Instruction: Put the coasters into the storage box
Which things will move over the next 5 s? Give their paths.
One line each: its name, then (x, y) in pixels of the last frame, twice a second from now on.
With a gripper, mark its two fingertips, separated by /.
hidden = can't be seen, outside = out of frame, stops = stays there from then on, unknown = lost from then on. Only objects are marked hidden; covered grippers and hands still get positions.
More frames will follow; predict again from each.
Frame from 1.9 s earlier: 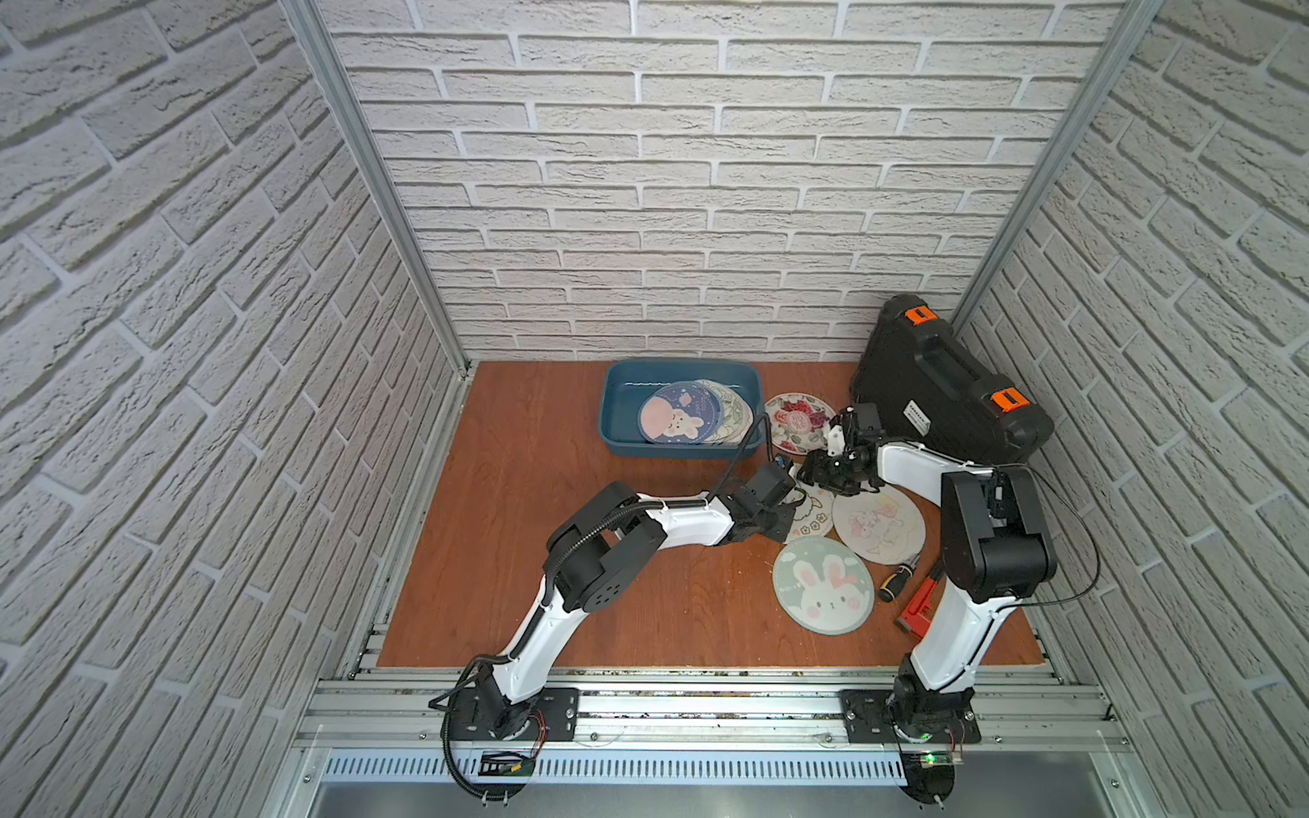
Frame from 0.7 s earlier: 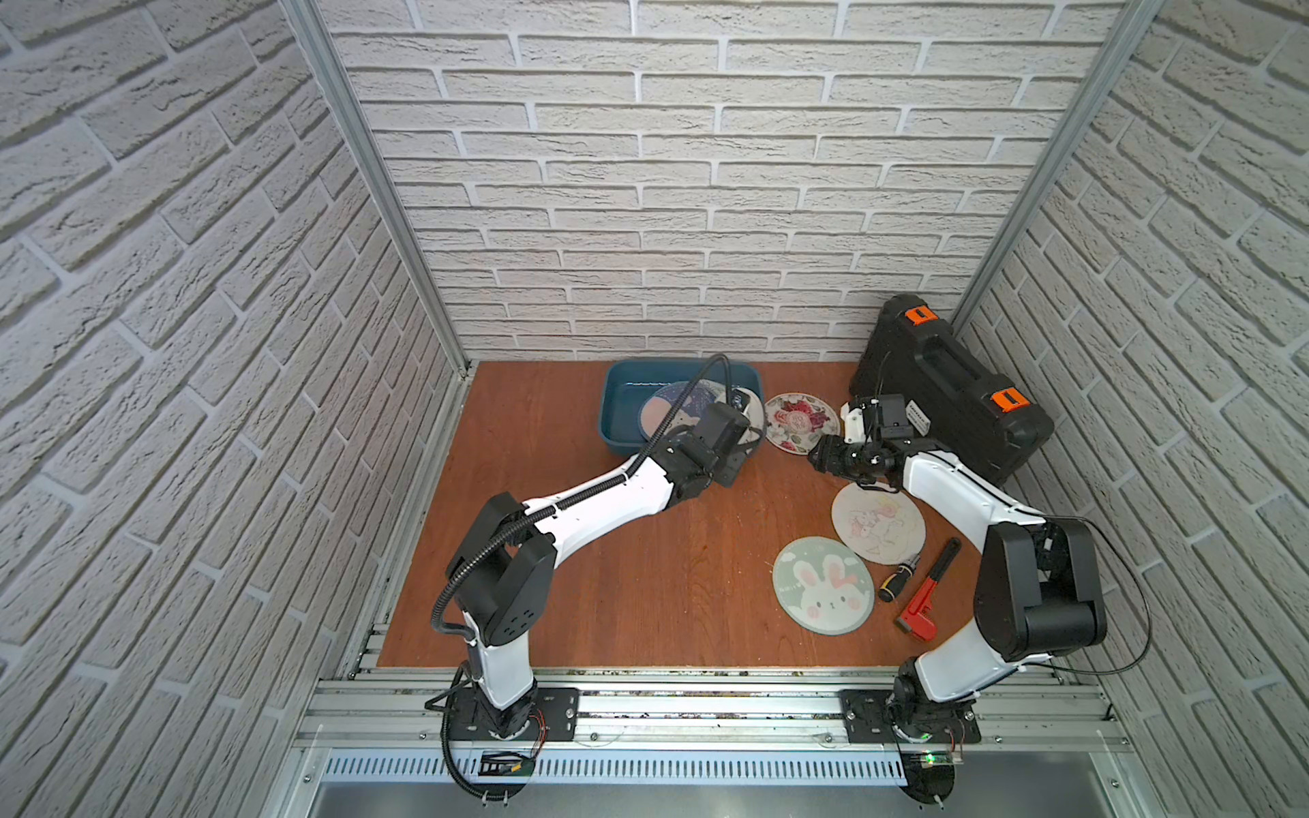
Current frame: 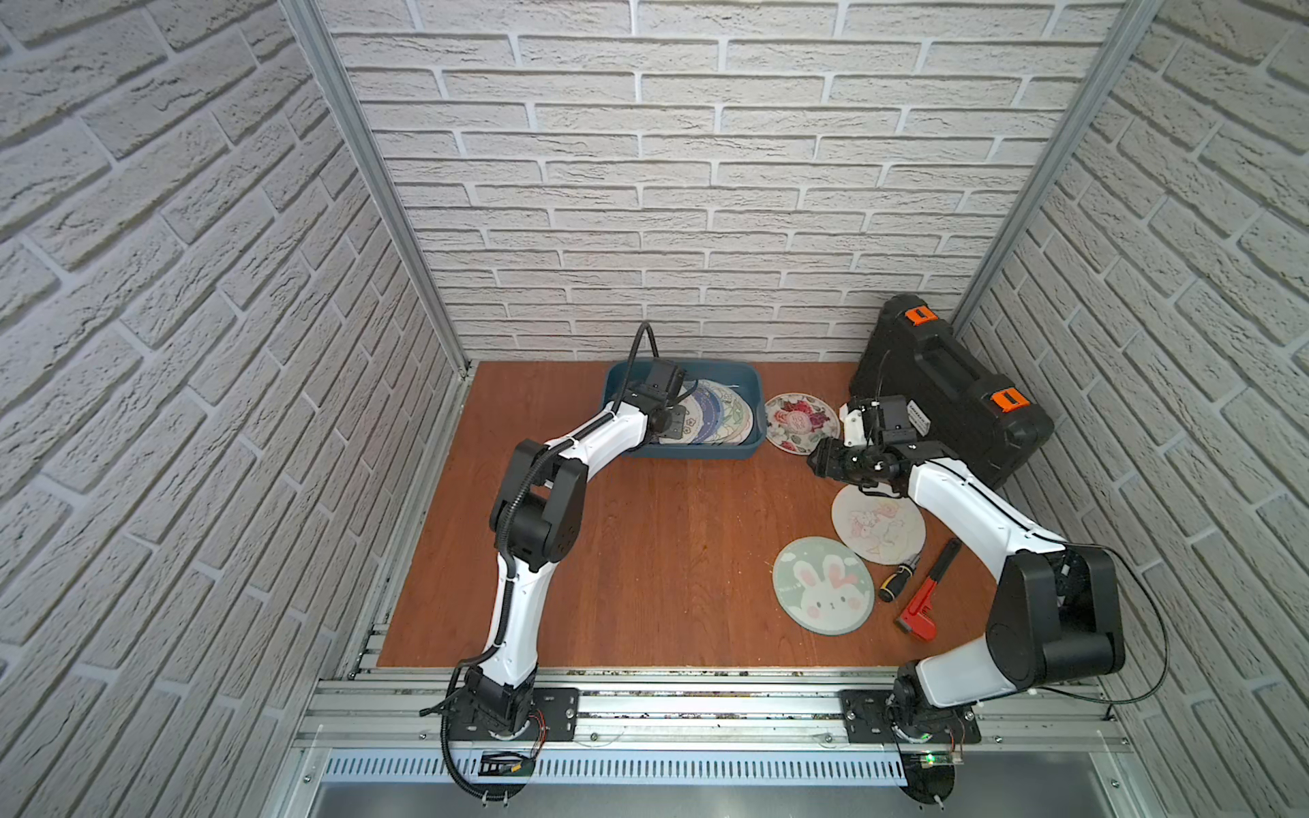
robot's left gripper: (664, 421)/(666, 421) (650, 430)/(652, 431) (623, 424)/(664, 432) (645, 418)/(688, 433) (691, 468)/(736, 488) (725, 519)/(771, 539) (749, 551)/(794, 573) (778, 560)/(821, 583) (791, 568)/(823, 586) (806, 576)/(807, 577) (802, 561)/(804, 562)
robot's right gripper: (809, 460)/(834, 467) (807, 466)/(833, 473) (806, 467)/(831, 473) (803, 471)/(829, 477) (809, 499)/(835, 505) (814, 531)/(840, 540) (813, 542)/(839, 552) (812, 544)/(838, 553) (811, 543)/(837, 553) (812, 543)/(837, 552) (816, 532)/(843, 540)

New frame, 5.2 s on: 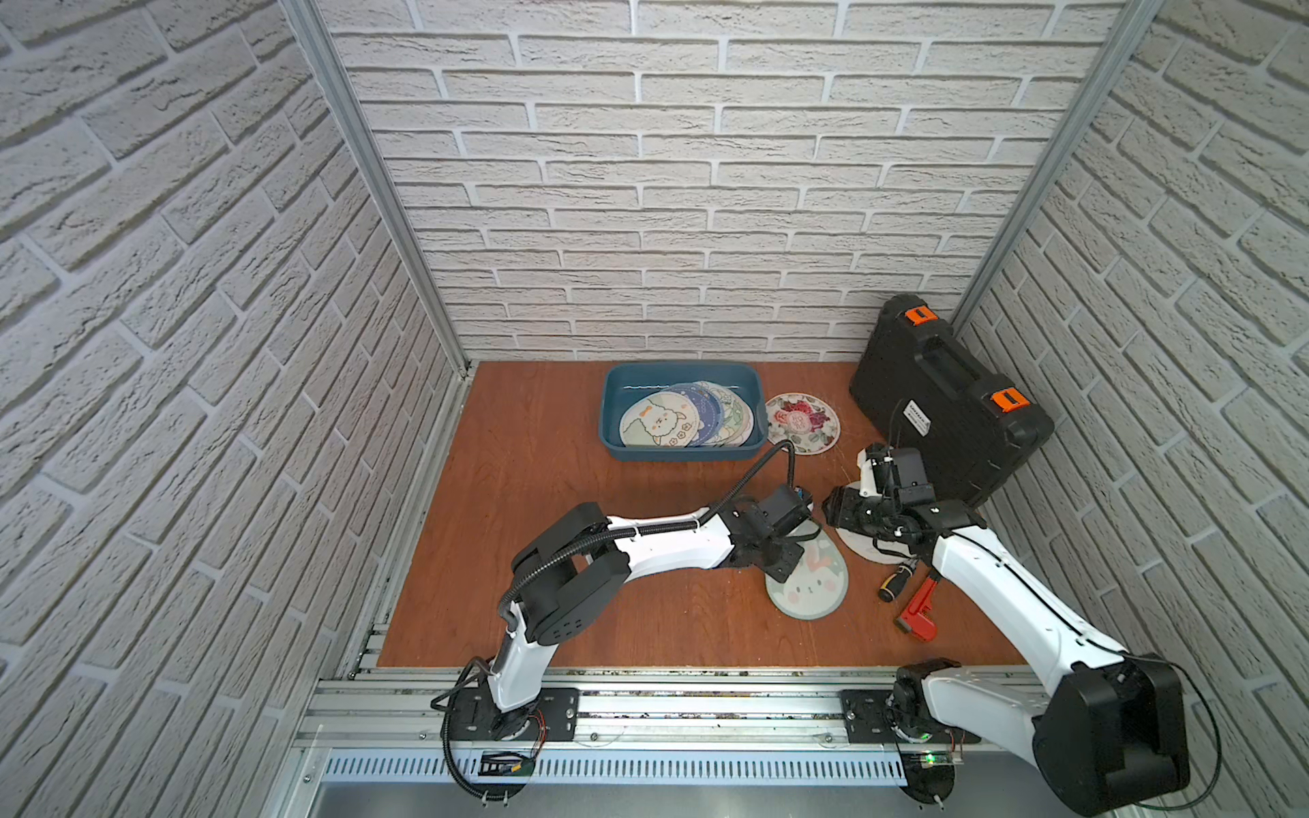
green bunny coaster: (806, 573) (760, 497) (724, 417) (705, 402) (691, 415) stops
robot's left gripper: (784, 555)/(786, 556) (752, 491)/(754, 492) (717, 397)/(719, 398) (700, 396)/(701, 396) (669, 417)/(671, 417) (646, 408)/(686, 423) (738, 439)/(781, 464) (780, 479)/(822, 505) (797, 497)/(838, 520) (812, 503)/(853, 524) (824, 505)/(865, 524)
robot's right gripper: (824, 507)/(852, 515) (830, 501)/(861, 509) (827, 504)/(858, 510) (820, 502)/(851, 508) (819, 502)/(849, 508) (817, 500)/(847, 506) (820, 495)/(850, 501) (870, 500)/(901, 514) (887, 516)/(915, 535) (885, 522)/(912, 541) (869, 512)/(896, 529)

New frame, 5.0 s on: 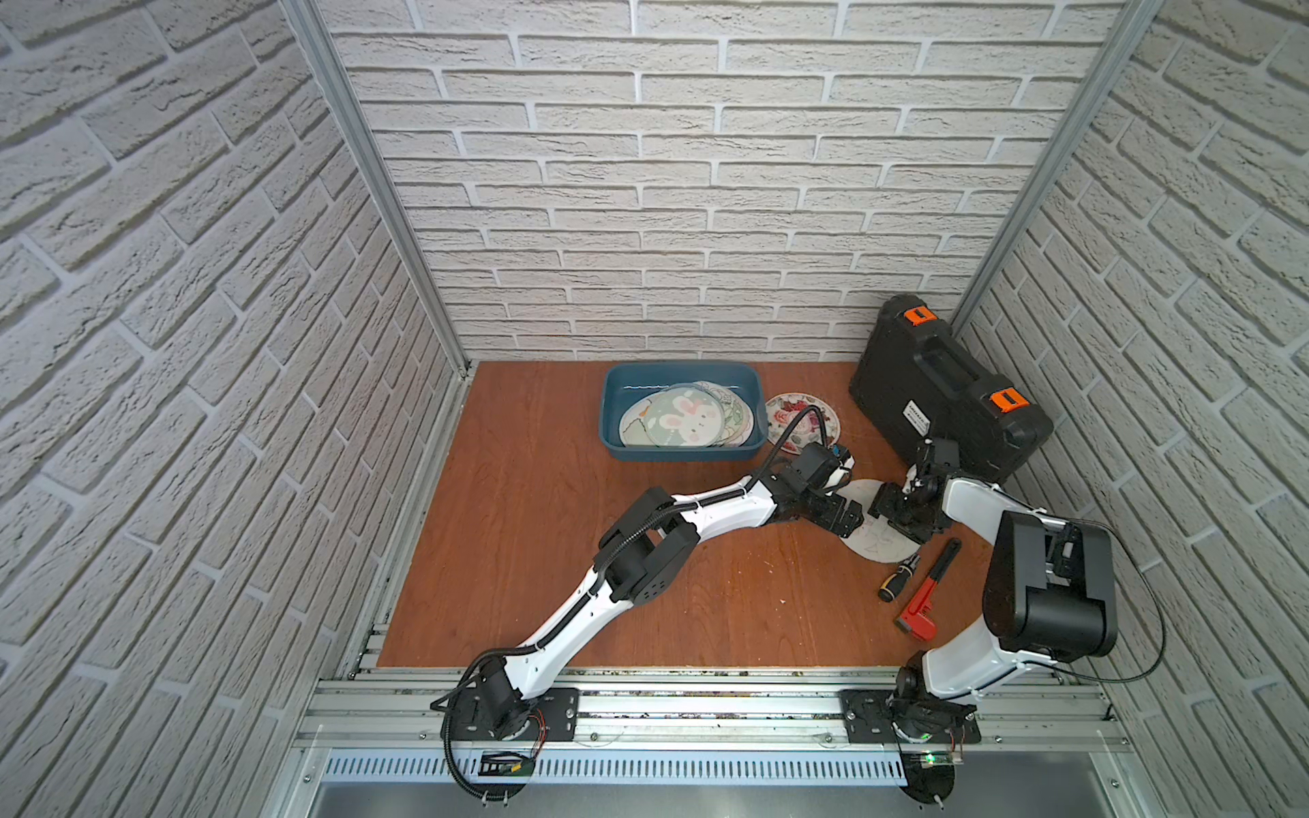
pale pink coaster: (880, 521) (880, 520) (880, 519) (880, 519) (845, 521) (810, 494) (761, 413) (701, 384) (690, 402) (680, 408) (677, 407)
robot's left gripper: (824, 505)/(865, 524) (836, 513)/(864, 526) (847, 524)/(856, 527) (850, 527)/(852, 528) (814, 519)/(816, 520) (796, 492)/(797, 493) (739, 415)/(741, 416) (692, 377)/(694, 377) (664, 415)/(666, 415) (639, 415)/(681, 426) (722, 422)/(764, 441)
robot's right gripper: (869, 512)/(897, 529) (856, 506)/(883, 521) (855, 505)/(882, 520) (855, 505)/(881, 520) (837, 492)/(865, 504) (850, 477)/(880, 488) (849, 489)/(879, 500) (845, 499)/(875, 509) (838, 503)/(868, 513) (832, 502)/(862, 511) (830, 493)/(859, 502)

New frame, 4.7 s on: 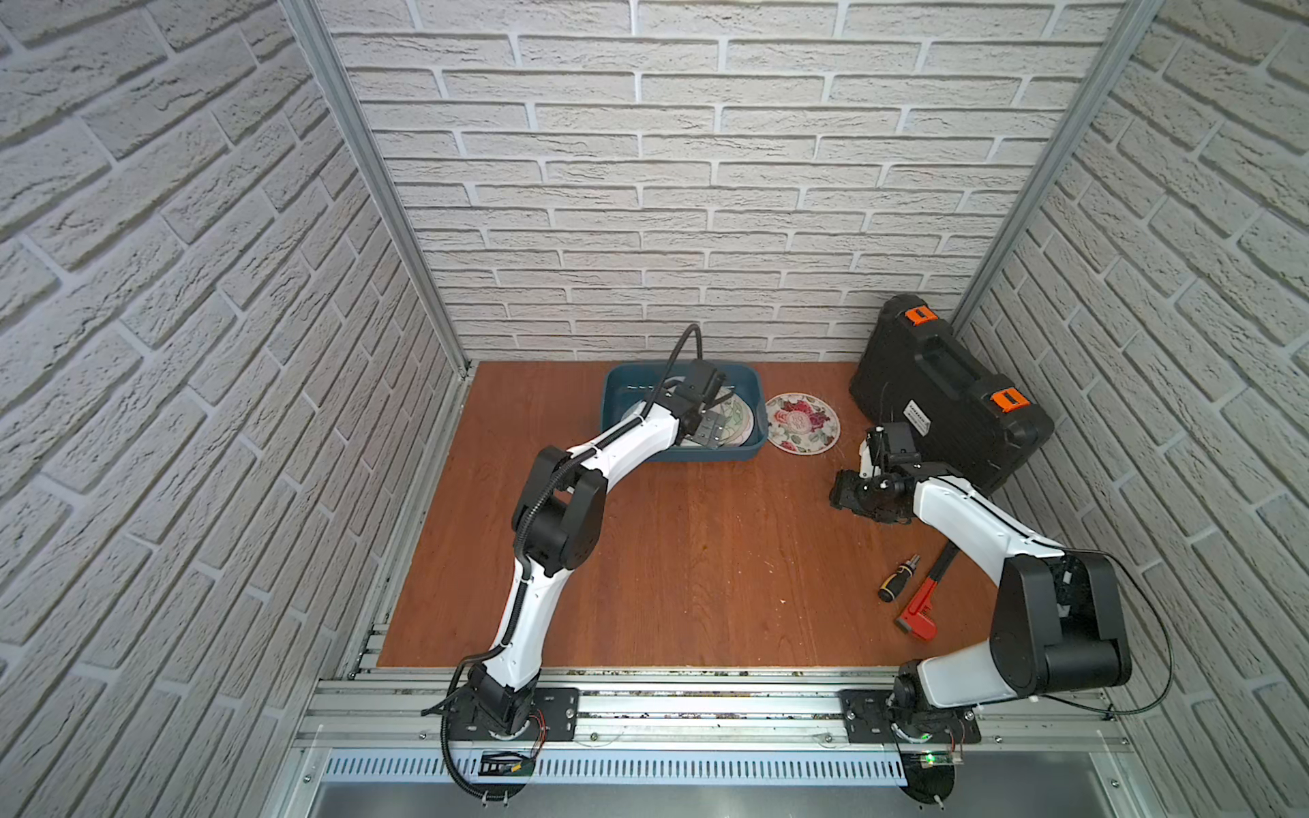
cream cartoon coaster: (661, 419) (661, 419) (661, 419) (660, 419) (633, 427) (593, 440) (571, 450) stops
green bunny coaster: (683, 415) (683, 415) (683, 415) (683, 415) (659, 422) (619, 431) (596, 439) stops
pale pink coaster: (677, 407) (677, 407) (677, 407) (677, 407) (655, 412) (617, 422) (594, 427) stops
teal storage box: (683, 409) (683, 409) (683, 409) (682, 409) (656, 414) (615, 425) (594, 431) stops
robot's left gripper: (670, 414)/(711, 429) (740, 418)/(783, 435) (761, 431)/(801, 446) (754, 434)/(778, 444) (745, 442)/(750, 444) (687, 448)/(692, 450) (668, 438)/(706, 456) (720, 420)/(761, 442) (734, 440)/(772, 453) (750, 434)/(788, 443) (763, 432)/(799, 439)
robot's right gripper: (831, 496)/(861, 505) (831, 494)/(861, 504) (834, 494)/(863, 503) (833, 490)/(861, 499) (834, 486)/(862, 495) (833, 486)/(861, 495) (830, 475)/(858, 484) (823, 461)/(850, 470) (816, 454)/(841, 465) (810, 439)/(834, 451) (806, 434)/(826, 445)

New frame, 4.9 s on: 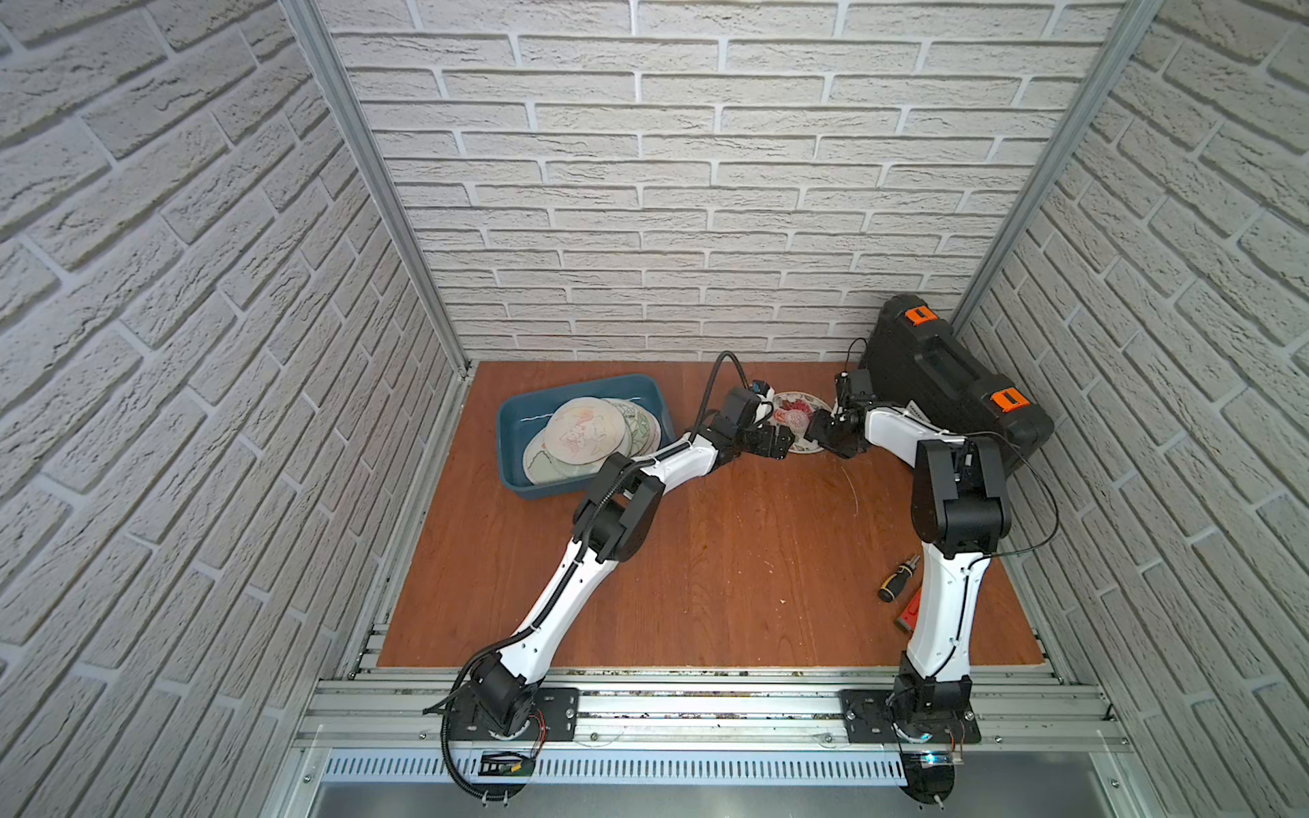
robot's left gripper: (761, 433)/(797, 440) (769, 433)/(803, 437) (770, 432)/(804, 435) (775, 434)/(803, 435) (786, 441)/(798, 441) (786, 435)/(786, 435) (780, 431)/(780, 430) (774, 439)/(774, 439) (768, 438)/(775, 439) (770, 402)/(796, 405) (762, 419)/(787, 419)

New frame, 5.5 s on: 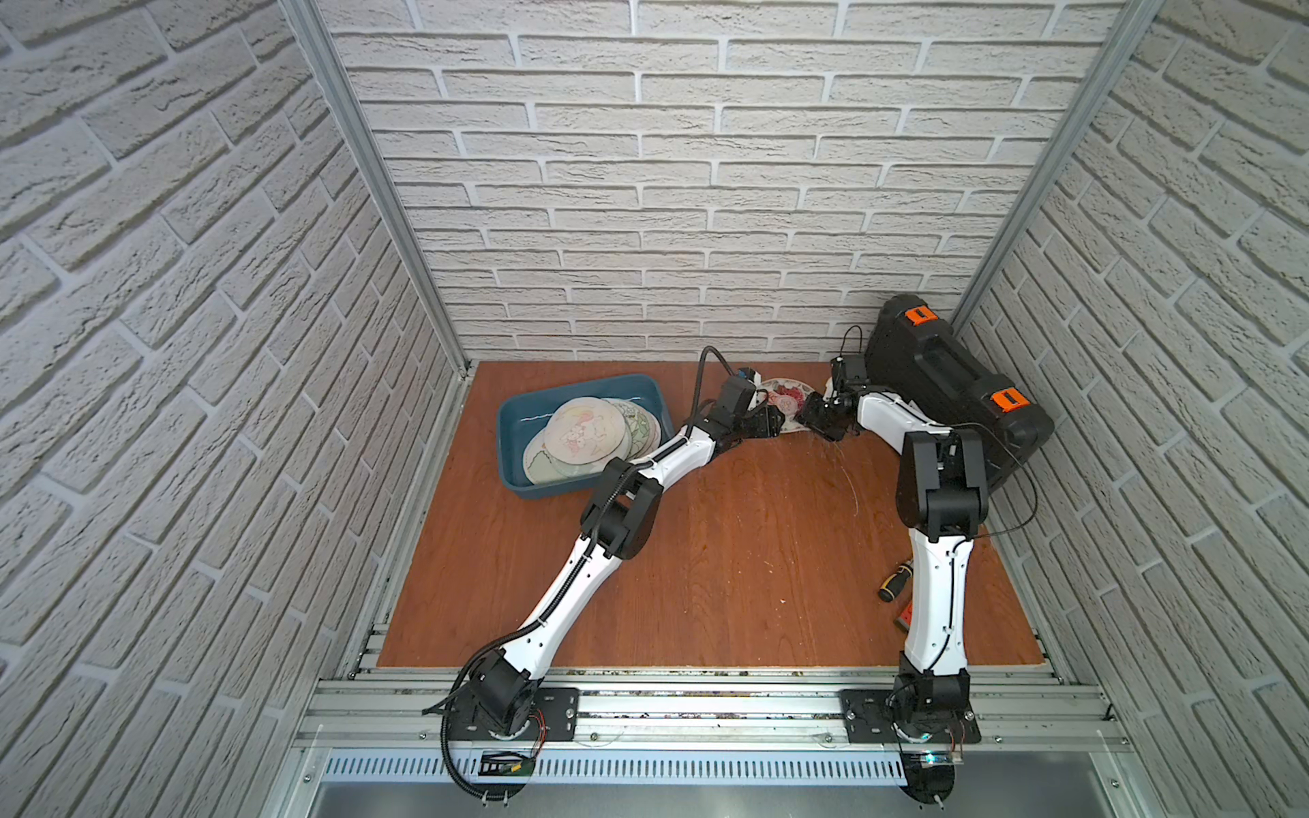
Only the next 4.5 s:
red floral coaster: (785, 407) (784, 407) (795, 411) (806, 423) (815, 434) (820, 437) (810, 440) (778, 451) (753, 456) (657, 414)
robot's left gripper: (762, 420)/(787, 419) (763, 421)/(787, 419) (755, 441)/(786, 446) (756, 452)/(791, 479) (800, 467)/(827, 506) (820, 477)/(824, 483) (817, 480)/(817, 481) (772, 457)/(772, 458) (745, 437)/(746, 437) (658, 394)/(659, 394)
robot's right gripper: (795, 418)/(812, 429) (792, 422)/(793, 423) (796, 430)/(797, 430) (808, 433)/(810, 434) (817, 456)/(818, 456) (821, 460)/(822, 461) (817, 460)/(820, 461) (809, 461)/(825, 468) stops

